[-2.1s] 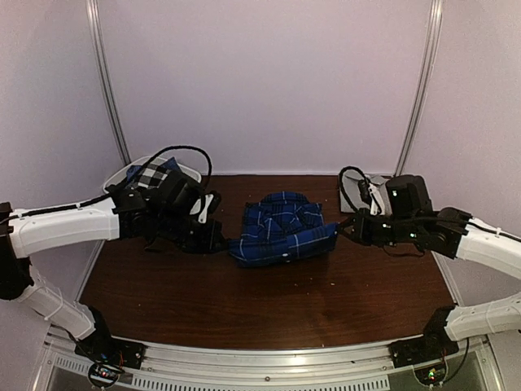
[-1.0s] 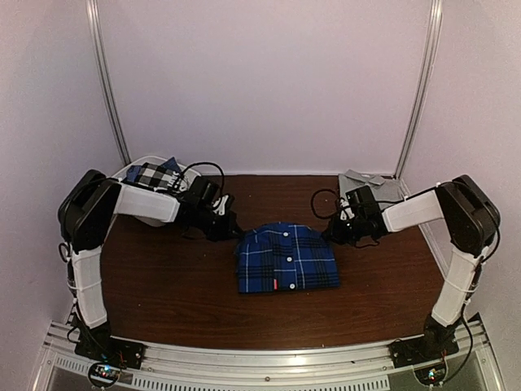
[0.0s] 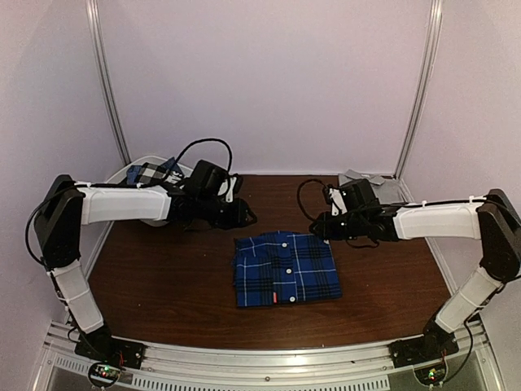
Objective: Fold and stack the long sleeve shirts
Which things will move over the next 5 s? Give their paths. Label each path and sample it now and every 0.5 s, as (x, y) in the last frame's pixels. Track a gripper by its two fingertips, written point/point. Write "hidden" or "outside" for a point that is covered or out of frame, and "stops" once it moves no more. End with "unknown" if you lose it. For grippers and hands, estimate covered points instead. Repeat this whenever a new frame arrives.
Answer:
blue plaid shirt: (287, 269) (287, 269) (287, 269) (287, 269) (287, 269) (287, 269) (287, 269) (287, 269) (286, 269) (272, 269) (254, 268)
robot's left gripper: (248, 222)/(256, 221) (271, 247)/(277, 246) (264, 241)/(269, 240) (251, 238)/(256, 237) (237, 225)/(245, 224) (222, 241)/(233, 240) (226, 276)/(238, 275) (231, 279)/(242, 277) (240, 280)/(243, 280) (224, 273)/(224, 273) (199, 268)/(200, 268)
robot's right gripper: (311, 228)/(316, 229) (308, 244)/(312, 244) (311, 238)/(317, 240) (317, 234)/(324, 238) (324, 231)/(335, 235) (326, 246)/(343, 248) (326, 262)/(344, 263) (325, 263)/(342, 263) (324, 264)/(341, 265) (315, 268)/(332, 269) (297, 263)/(311, 264)

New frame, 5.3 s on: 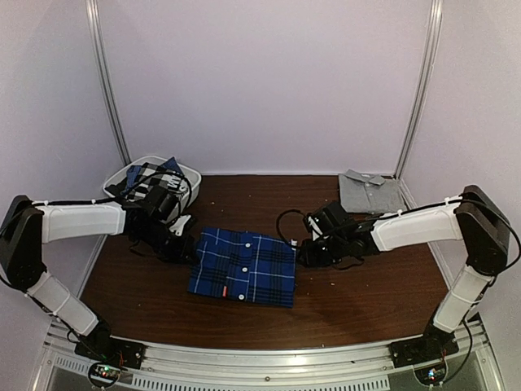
blue plaid shirt: (244, 267) (242, 262) (227, 234) (214, 222) (213, 222) (247, 240) (268, 258) (271, 262) (271, 262) (263, 258) (242, 256)
robot's left gripper: (197, 262)/(198, 262) (197, 254)/(198, 254) (207, 209)/(208, 209) (225, 201)/(226, 201) (225, 200)/(225, 200) (267, 224)/(267, 224) (304, 243)/(320, 245) (220, 232)/(236, 230) (221, 248)/(236, 248) (235, 251)/(235, 251) (203, 250)/(203, 250)
robot's right gripper: (297, 260)/(304, 260) (292, 269)/(295, 269) (260, 257)/(264, 257) (218, 250)/(225, 253) (235, 251)/(241, 253) (291, 204)/(295, 208) (333, 227)/(347, 234) (317, 258)/(333, 262) (309, 264)/(323, 267) (303, 263)/(307, 264) (273, 247)/(274, 247)

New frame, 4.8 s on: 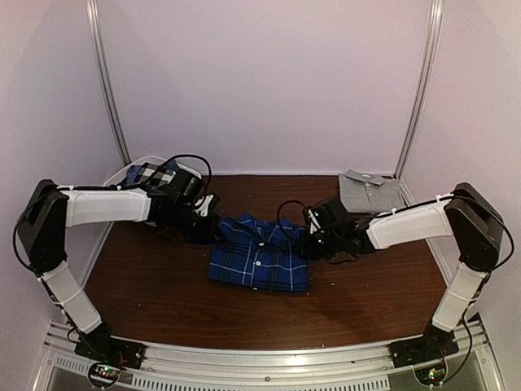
blue plaid shirt: (259, 255) (238, 260) (233, 266) stops
gray button-up shirt: (372, 195) (372, 195) (372, 195) (372, 195) (372, 195) (371, 204) (370, 213) (369, 223) (358, 236) (348, 248) (348, 248)
robot's left gripper: (224, 241)/(224, 241) (182, 264)/(196, 263) (183, 224)/(195, 223) (216, 238)/(223, 237) (218, 250)/(226, 249) (215, 223)/(228, 221) (214, 221)/(227, 219) (214, 219)/(227, 217) (213, 227)/(226, 225) (193, 236)/(207, 234) (172, 259)/(187, 255)
robot's right gripper: (292, 251)/(294, 251) (263, 256)/(273, 257) (289, 229)/(302, 231) (311, 209)/(323, 212) (340, 187)/(353, 190) (358, 185)/(372, 190) (361, 199)/(376, 202) (353, 223)/(371, 226) (330, 244)/(349, 246) (328, 245)/(349, 247) (282, 244)/(304, 243)

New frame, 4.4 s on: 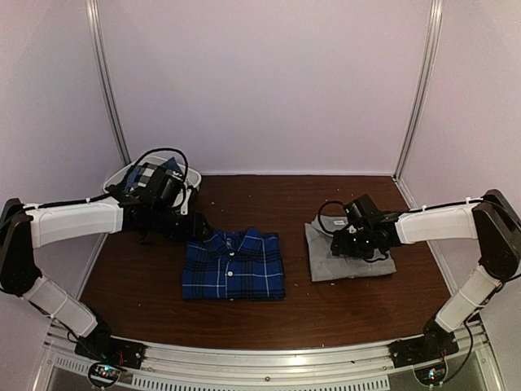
blue plaid shirt: (233, 266) (233, 266) (233, 266) (233, 266) (233, 266) (236, 261) (242, 252) (291, 237) (338, 232) (350, 238) (353, 245)
robot's left gripper: (198, 235)/(212, 233) (172, 256)/(187, 253) (177, 271)/(191, 268) (185, 269)/(197, 265) (194, 271)/(195, 270) (197, 261)/(198, 261) (207, 247)/(207, 247) (258, 229)/(259, 229) (310, 225)/(310, 225) (325, 233)/(325, 233) (320, 243)/(322, 242)
robot's right gripper: (331, 248)/(352, 250) (288, 240)/(310, 240) (269, 260)/(289, 259) (266, 264)/(281, 264) (266, 266)/(272, 266) (268, 261)/(269, 261) (272, 248)/(272, 248) (314, 225)/(314, 225) (368, 223)/(368, 223) (381, 230)/(382, 230) (378, 236)/(390, 238)

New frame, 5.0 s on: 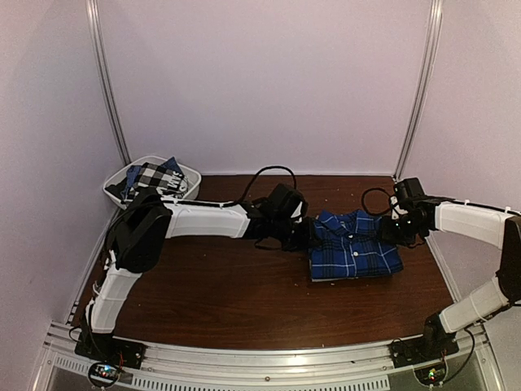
blue plaid shirt: (353, 246) (352, 247) (352, 247) (352, 247) (352, 247) (358, 250) (385, 264) (411, 280) (414, 282) stops
gray button-up shirt: (348, 248) hidden hidden hidden hidden hidden hidden hidden hidden hidden (414, 283)
robot's left gripper: (318, 244)/(321, 243) (299, 250)/(317, 244) (274, 226)/(301, 218) (229, 217)/(257, 209) (211, 213)/(239, 205) (211, 214)/(239, 206) (213, 216)/(240, 208) (214, 218)/(242, 211) (214, 218)/(242, 210) (211, 212)/(239, 205) (203, 196)/(232, 191)
robot's right gripper: (378, 236)/(391, 238) (377, 215)/(400, 219) (339, 209)/(366, 213) (285, 205)/(311, 209) (270, 216)/(294, 223) (283, 221)/(306, 231) (315, 233)/(337, 245) (344, 247)/(365, 261) (347, 245)/(369, 259) (334, 216)/(357, 228) (313, 175)/(338, 186)

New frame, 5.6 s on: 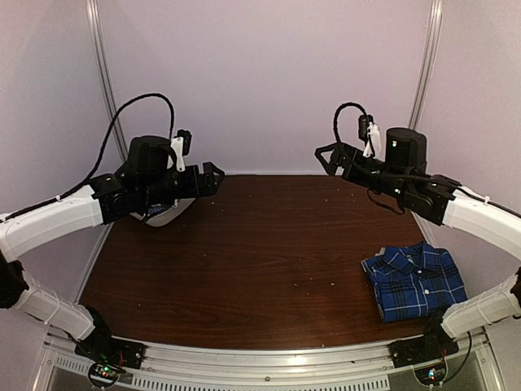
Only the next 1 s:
robot's right gripper: (317, 152)/(341, 162) (340, 143)/(367, 154) (345, 145)/(372, 156)

